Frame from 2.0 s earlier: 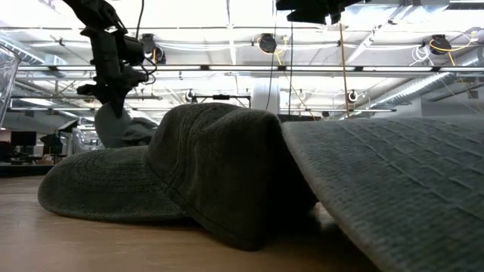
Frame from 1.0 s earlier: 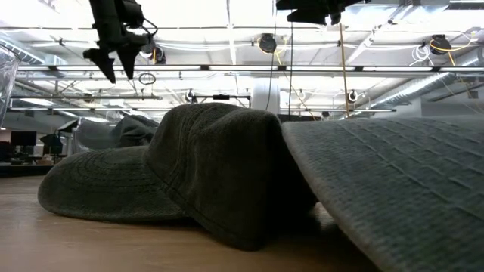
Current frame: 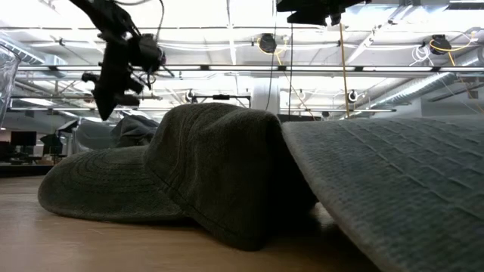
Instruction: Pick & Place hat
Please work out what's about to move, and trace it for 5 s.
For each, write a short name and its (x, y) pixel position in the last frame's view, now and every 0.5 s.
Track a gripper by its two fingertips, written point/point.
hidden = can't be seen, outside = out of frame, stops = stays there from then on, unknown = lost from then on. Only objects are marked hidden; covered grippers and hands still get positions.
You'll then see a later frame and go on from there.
grey baseball cap: (127, 135) (145, 138) (148, 138) (151, 140) stops
grey baseball cap: (408, 185) (408, 185) (408, 185) (408, 185) (408, 185) (408, 185) (408, 185) (407, 186) (419, 170) (342, 50) (278, 32)
robot's left gripper: (105, 120)/(105, 120) (114, 155)/(114, 155) (126, 122)/(127, 122) (149, 151)/(149, 151) (159, 118)/(160, 118) (161, 70)/(162, 69) (162, 63)/(163, 62) (162, 63)/(163, 62) (162, 63)/(163, 62) (167, 56)/(168, 55) (173, 50)/(174, 49)
robot's right gripper: (277, 7)/(286, 18) (277, 7)/(286, 18) (276, 9)/(286, 19) (276, 8)/(286, 19) (276, 4)/(284, 17) outside outside outside outside outside (266, 5)/(266, 5)

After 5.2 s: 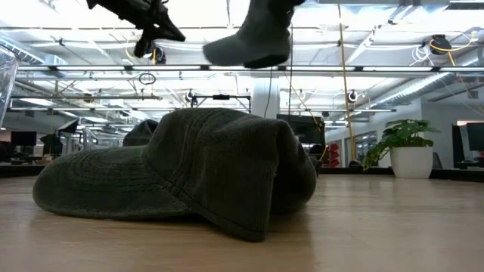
grey baseball cap: (256, 38) (246, 32) (253, 32) (250, 31) (242, 26) (250, 32) (238, 23) (233, 28) (228, 34) (207, 47) (151, 72)
robot's left gripper: (184, 40)/(185, 38) (184, 48)/(184, 46) (199, 56)/(204, 33) (205, 46)/(209, 21) (197, 35)/(199, 11) (178, 36)/(182, 14) (187, 34)/(190, 8) (202, 34)/(204, 7) (199, 19)/(199, 18) (169, 29)/(169, 28) (121, 43)/(121, 42)
robot's right gripper: (254, 7)/(254, 7) outside outside outside outside outside outside outside outside (247, 3)/outside (247, 16)/(260, 6)

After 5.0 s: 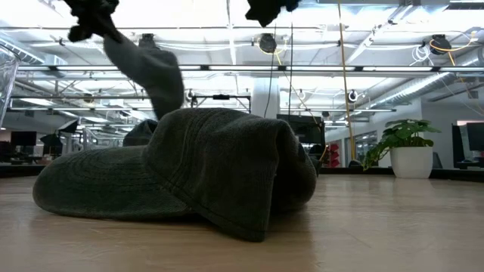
grey baseball cap: (151, 72) (121, 91) (126, 106) (132, 121) (150, 101) (153, 95) (138, 109) (135, 79) (139, 81) (143, 82) (124, 103)
robot's left gripper: (121, 43)/(121, 42) (98, 50)/(98, 50) (125, 67)/(125, 66) (117, 94)/(117, 94) (126, 81)/(127, 81) (134, 64)/(134, 64) (117, 84)/(117, 84) (107, 47)/(108, 47) (115, 23)/(116, 23) (120, 28)/(120, 28) (105, 70)/(106, 70)
robot's right gripper: (247, 16)/(260, 6) (248, 25)/(261, 15) stops

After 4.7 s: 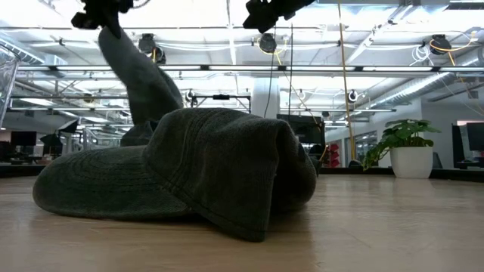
grey baseball cap: (145, 83) (129, 104) (142, 107) (141, 127) (140, 128) (140, 130) (140, 131) (144, 131) (163, 125) (172, 124) (164, 125)
robot's left gripper: (118, 39)/(118, 39) (119, 81)/(120, 80) (125, 82)/(126, 82) (123, 111)/(124, 110) (112, 89)/(123, 88) (99, 103)/(105, 103) (75, 116)/(75, 116) (105, 153)/(105, 153) (121, 136)/(121, 136) (133, 126)/(133, 126) (118, 120)/(118, 120)

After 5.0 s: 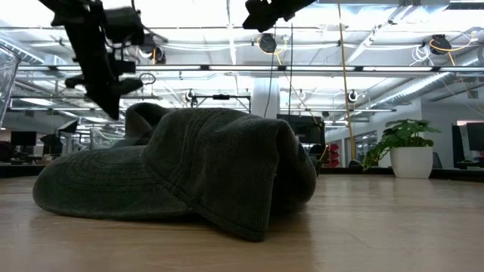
grey baseball cap: (151, 145) (153, 145) (160, 146) (165, 147) stops
grey baseball cap: (164, 125) (167, 126) (174, 129) (179, 129) stops
dark baseball cap: (280, 162) (280, 162) (280, 162) (280, 162) (280, 162) (280, 162) (280, 162) (280, 162) (281, 162) (280, 156) (269, 129)
clear plastic bin: (4, 106) (4, 106) (7, 109) (13, 113) stops
robot's left gripper: (118, 120)/(118, 120) (115, 109)/(115, 109) (144, 154)/(144, 154) (154, 129)/(155, 129) (158, 76)/(158, 76) (135, 13)/(134, 12) (127, 19)/(126, 18) (130, 24)/(128, 19) stops
robot's right gripper: (245, 25)/(258, 17) (243, 24)/(256, 17) (243, 25)/(256, 17) (244, 26)/(256, 18) (244, 31)/(257, 23) (255, 70)/(253, 69) (267, 108)/(273, 110) (273, 157)/(283, 155) (285, 165)/(294, 160) (285, 175)/(290, 173) (278, 123)/(278, 123)

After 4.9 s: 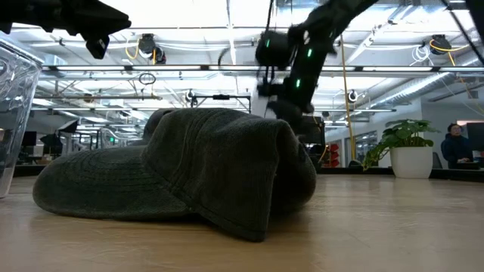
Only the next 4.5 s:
dark baseball cap: (272, 142) (258, 79) (240, 41) (232, 17) (226, 15) (213, 9) (184, 6) (137, 8) (91, 11) hidden
robot's left gripper: (131, 24)/(128, 19) (135, 14)/(133, 7) (166, 43)/(166, 28) (180, 54)/(178, 21) (190, 41)/(186, 6) (178, 3)/(177, 0) outside outside outside outside
robot's right gripper: (281, 140)/(281, 140) (268, 41)/(268, 41) outside outside outside outside outside (264, 0)/outside (270, 24)/(275, 19) (267, 28)/(271, 23)

